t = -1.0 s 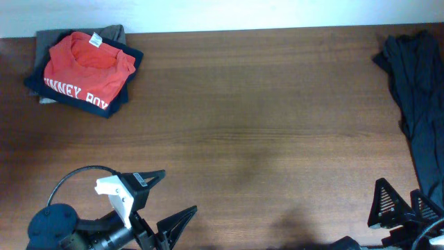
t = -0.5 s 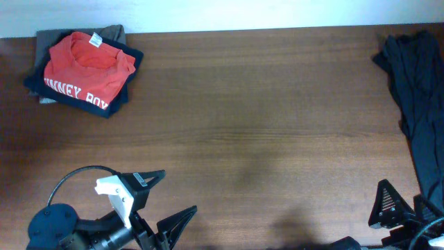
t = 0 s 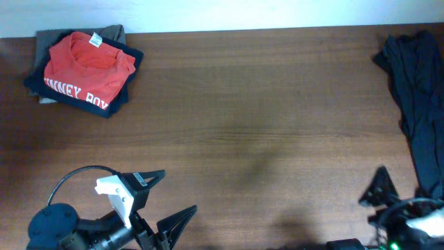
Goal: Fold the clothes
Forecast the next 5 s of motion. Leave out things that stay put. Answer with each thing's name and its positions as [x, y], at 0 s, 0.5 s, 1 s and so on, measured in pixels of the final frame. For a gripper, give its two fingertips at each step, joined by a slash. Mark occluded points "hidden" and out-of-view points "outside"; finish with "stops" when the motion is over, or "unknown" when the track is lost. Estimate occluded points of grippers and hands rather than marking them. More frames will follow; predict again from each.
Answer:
robot's left gripper: [162, 169]/[192, 201] [162, 169]/[192, 200] [162, 169]/[192, 200] [162, 169]/[192, 200] [162, 169]/[192, 200] [162, 169]/[192, 200] [161, 172]/[191, 202] [147, 155]/[183, 179] [138, 150]/[175, 164] [126, 156]/[163, 162] [124, 156]/[162, 162]
robot's right gripper: [380, 165]/[419, 184] [329, 152]/[367, 152] [315, 148]/[356, 140] [308, 149]/[346, 143] [305, 154]/[341, 149] stops

